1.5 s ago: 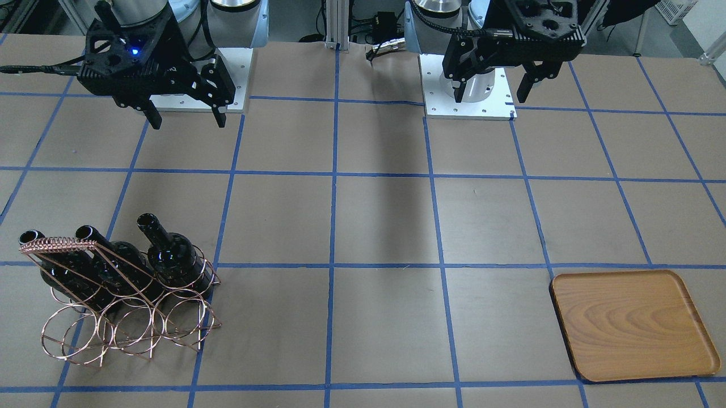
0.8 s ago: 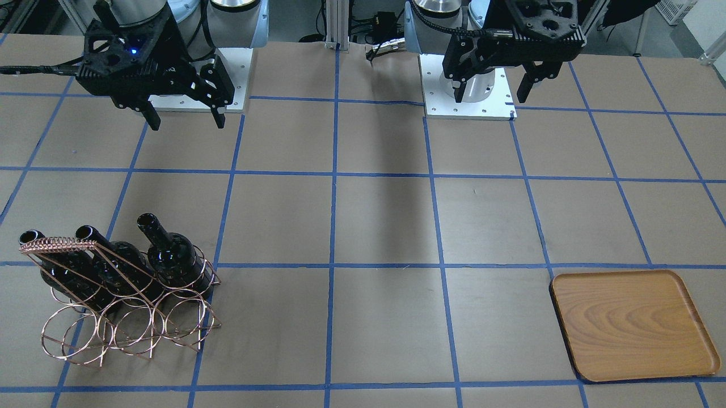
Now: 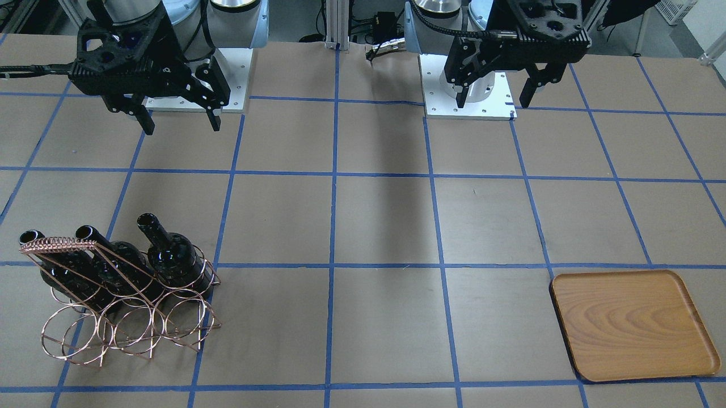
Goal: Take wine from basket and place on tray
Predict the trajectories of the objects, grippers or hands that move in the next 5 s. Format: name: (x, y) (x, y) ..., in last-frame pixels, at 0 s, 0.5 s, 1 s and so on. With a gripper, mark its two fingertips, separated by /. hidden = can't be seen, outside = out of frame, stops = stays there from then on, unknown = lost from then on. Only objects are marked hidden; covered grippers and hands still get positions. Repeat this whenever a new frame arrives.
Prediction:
dark wine bottle: (120, 265) (120, 265) (120, 265) (120, 265) (120, 265) (120, 265) (120, 265) (120, 265) (116, 253) (111, 236) (105, 219)
robot's right gripper: (219, 121)/(162, 122) (184, 127)/(124, 132) (134, 140)/(72, 153) (124, 177)/(65, 192) (130, 199)/(79, 212) (135, 211)/(91, 221) (136, 215)/(96, 224) (126, 219)/(108, 223) (120, 218)/(102, 222) (105, 205)/(86, 209) (99, 158)/(78, 162)

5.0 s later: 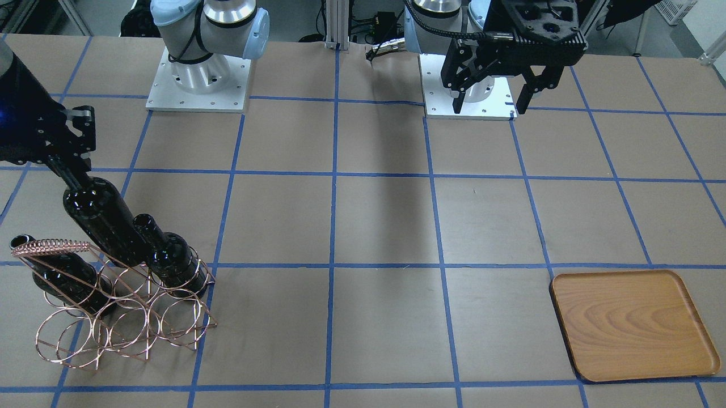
dark wine bottle: (104, 218) (112, 193) (136, 180) (195, 191) (253, 202) (316, 205) (373, 205) (381, 207) stops
robot's left gripper: (517, 109)/(458, 108) (517, 109)/(458, 108) (517, 109)/(458, 108) (518, 108)/(459, 107) (520, 106)/(460, 105) (520, 106)/(460, 105) (520, 106)/(460, 105) (519, 106)/(460, 105) (518, 106)/(459, 105) (505, 109)/(448, 110) (448, 113)/(395, 118)
robot's right gripper: (99, 154)/(78, 158) (100, 129)/(79, 133) (130, 117)/(109, 121) (199, 133)/(179, 136) (299, 154)/(281, 156) (362, 152)/(346, 154) (381, 155)/(365, 156) (388, 154)/(373, 156) (395, 152)/(359, 155) (338, 161)/(286, 165) (228, 181)/(169, 180)

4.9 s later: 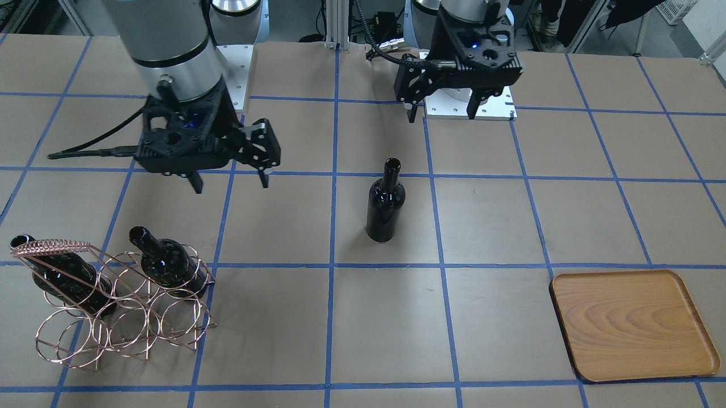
dark wine bottle: (386, 207) (386, 207) (386, 207) (386, 207) (386, 207) (386, 207) (394, 210) (403, 212) (412, 215) (489, 216) (577, 216)
robot's left gripper: (458, 112)/(404, 116) (429, 141)/(379, 142) (422, 161)/(374, 163) (414, 163)/(368, 165) (416, 162)/(370, 164) (412, 161)/(375, 165) (407, 162)/(383, 165) (403, 164)/(387, 165) (435, 170)/(417, 172) (543, 177)/(523, 176) (645, 183)/(624, 181)
robot's right gripper: (249, 178)/(191, 179) (174, 180)/(110, 171) (216, 160)/(157, 160) (225, 150)/(168, 154) stops

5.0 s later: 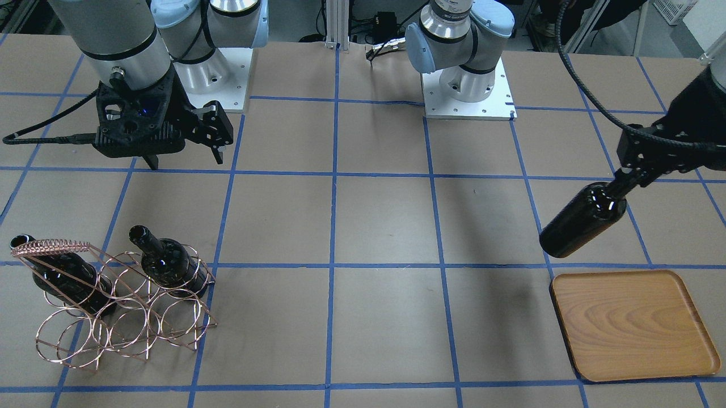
dark wine bottle: (585, 216) (602, 243) (619, 269) (628, 283) (630, 286) stops
robot's left gripper: (649, 186)/(629, 184) (660, 233)/(641, 231) (670, 250)/(650, 248) (677, 250)/(658, 248) (675, 257)/(655, 255) (692, 249)/(651, 245) (700, 202)/(648, 200) (576, 151)/(519, 157) (523, 122)/(466, 129) (525, 128)/(468, 133) (534, 136)/(476, 138)

